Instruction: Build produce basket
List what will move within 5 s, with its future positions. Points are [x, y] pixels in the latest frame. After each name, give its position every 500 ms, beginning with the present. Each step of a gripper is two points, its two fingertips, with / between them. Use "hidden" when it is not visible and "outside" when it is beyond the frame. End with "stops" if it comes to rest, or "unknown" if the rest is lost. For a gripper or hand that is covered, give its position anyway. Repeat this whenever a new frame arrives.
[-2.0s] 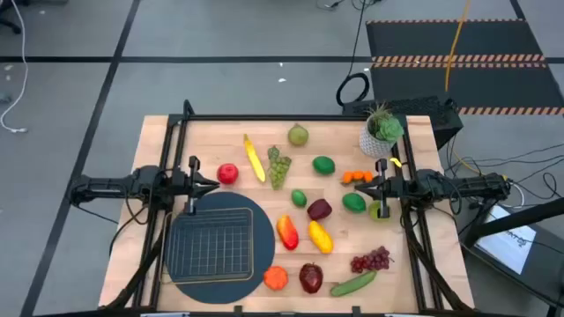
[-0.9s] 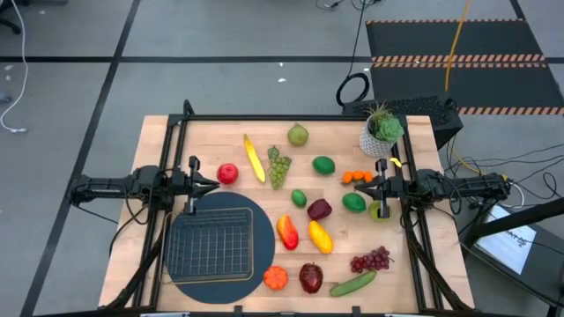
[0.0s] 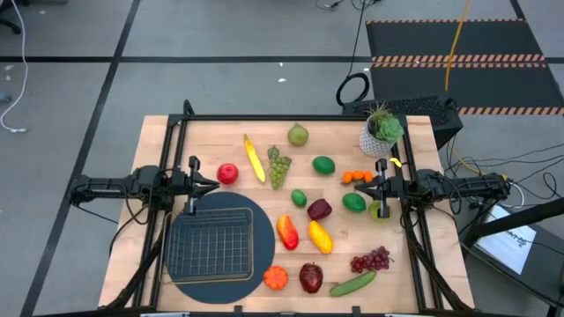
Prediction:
robot's left gripper: [220, 185]/[220, 187] [220, 185]/[220, 187] [220, 185]/[220, 187] [220, 185]/[220, 187] [220, 185]/[220, 187] [220, 185]/[220, 187] [208, 173]/[208, 173] [211, 168]/[211, 168] [228, 176]/[228, 176] [229, 179]/[229, 180] [229, 170]/[229, 172]
robot's right gripper: [354, 188]/[354, 188] [354, 188]/[354, 188] [354, 188]/[354, 188] [354, 188]/[354, 188] [354, 188]/[354, 188] [354, 188]/[354, 188] [354, 188]/[354, 188] [354, 188]/[354, 188] [354, 187]/[354, 187] [373, 156]/[373, 156] [347, 165]/[347, 165]

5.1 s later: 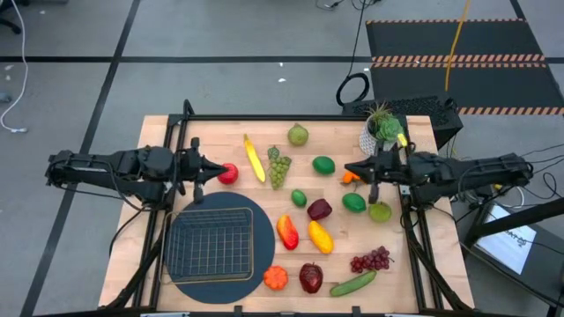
bright red pomegranate: [227, 173] [227, 173] [227, 173] [227, 173] [227, 173] [227, 173] [228, 173] [226, 170] [215, 179] [193, 212] [174, 228]
robot's left gripper: [229, 169]/[229, 170] [233, 171]/[233, 172] [233, 170]/[234, 171] [226, 162]/[230, 172] [217, 159]/[230, 174] [219, 162]/[231, 179] [219, 162]/[231, 178] [224, 161]/[233, 176] [201, 165]/[211, 183] [186, 202]/[193, 221] [170, 214]/[179, 233]

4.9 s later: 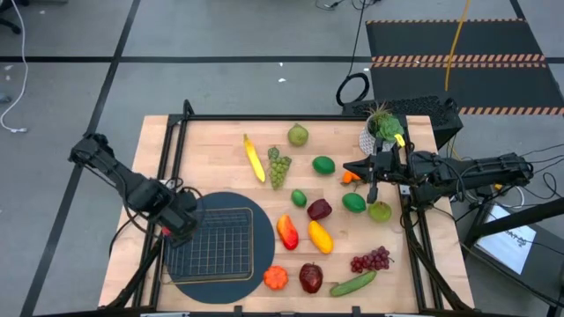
bright red pomegranate: [174, 227] [177, 232] [178, 233] [219, 250] [234, 251] stops
robot's left gripper: [172, 213]/[180, 232] [176, 218]/[184, 237] [176, 217]/[186, 239] [182, 216]/[189, 239] [215, 173]/[223, 199] [223, 167]/[233, 191] [223, 166]/[233, 191] [224, 163]/[233, 188] [238, 168]/[246, 194] [246, 174]/[252, 201] [247, 174]/[253, 201]
robot's right gripper: [343, 165]/[343, 165] [343, 165]/[343, 165] [343, 165]/[343, 165] [342, 167]/[342, 165] [334, 176]/[335, 168] [323, 196]/[324, 184] [318, 212]/[318, 194] [317, 213]/[318, 196] [318, 218]/[318, 200] [322, 224]/[322, 204] [324, 221]/[323, 202]

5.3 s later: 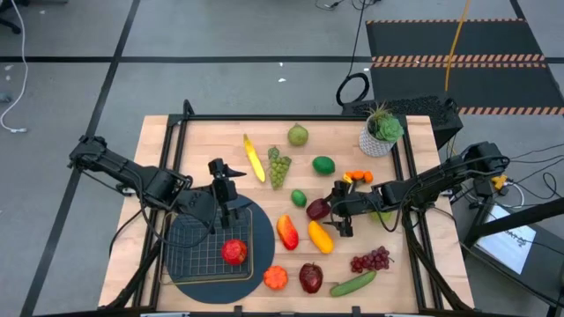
dark purple fruit: [318, 209] [317, 210] [316, 211] [316, 210] [316, 208] [319, 205] [322, 200] [320, 196] stops
robot's left gripper: [247, 174]/[252, 201] [252, 177]/[256, 205] [252, 174]/[257, 202] [252, 174]/[257, 202] [252, 174]/[257, 202] [253, 174]/[258, 202] [262, 177]/[267, 205] [282, 184]/[283, 212] [300, 188]/[300, 216] [309, 180]/[313, 206] [313, 182]/[317, 208]
robot's right gripper: [324, 223]/[322, 204] [323, 221]/[323, 202] [318, 216]/[319, 196] [315, 219]/[317, 199] [316, 219]/[318, 202] [318, 216]/[319, 199] [324, 213]/[323, 193] [319, 207]/[317, 186] stops

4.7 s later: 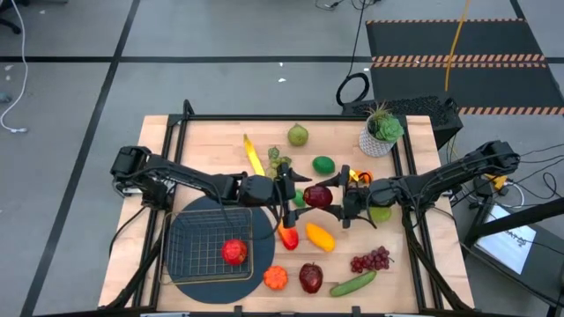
dark purple fruit: [317, 196] [317, 195] [317, 196] [309, 198] [293, 209] [286, 223] [286, 224] [289, 218] [291, 212] [285, 211] [253, 208]
robot's left gripper: [311, 181]/[314, 207] [313, 182]/[317, 208] [314, 186]/[316, 204] [308, 185]/[310, 204] [289, 198]/[287, 219] [287, 216]/[281, 234] [286, 219]/[280, 236] [288, 213]/[286, 234] [288, 198]/[290, 223] [286, 202]/[288, 226] [251, 197]/[253, 219]

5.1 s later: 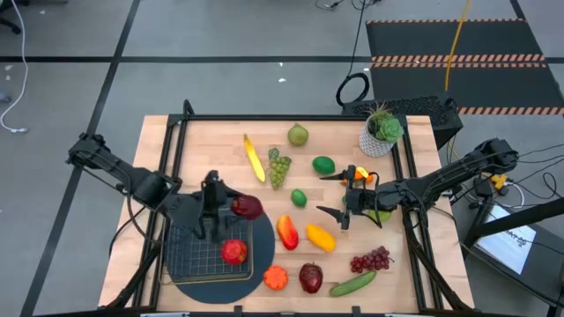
bright red pomegranate: [234, 252] [234, 252] [234, 253] [235, 253] [233, 256] [233, 246] [233, 239] stops
dark purple fruit: [247, 207] [234, 211] [234, 232] [236, 232] [220, 239] [213, 243] stops
robot's left gripper: [243, 195]/[246, 215] [232, 201]/[236, 220] [233, 220]/[236, 239] [234, 220]/[238, 240] [236, 211]/[240, 236] [251, 197]/[251, 220] [266, 206]/[263, 224] stops
robot's right gripper: [316, 206]/[320, 179] [316, 203]/[320, 176] [315, 203]/[320, 176] [315, 203]/[320, 176] [315, 203]/[320, 176] [315, 203]/[320, 176] [318, 218]/[319, 194] [331, 256]/[328, 232] [317, 286]/[312, 259] [312, 285]/[308, 259] [311, 286]/[308, 260]

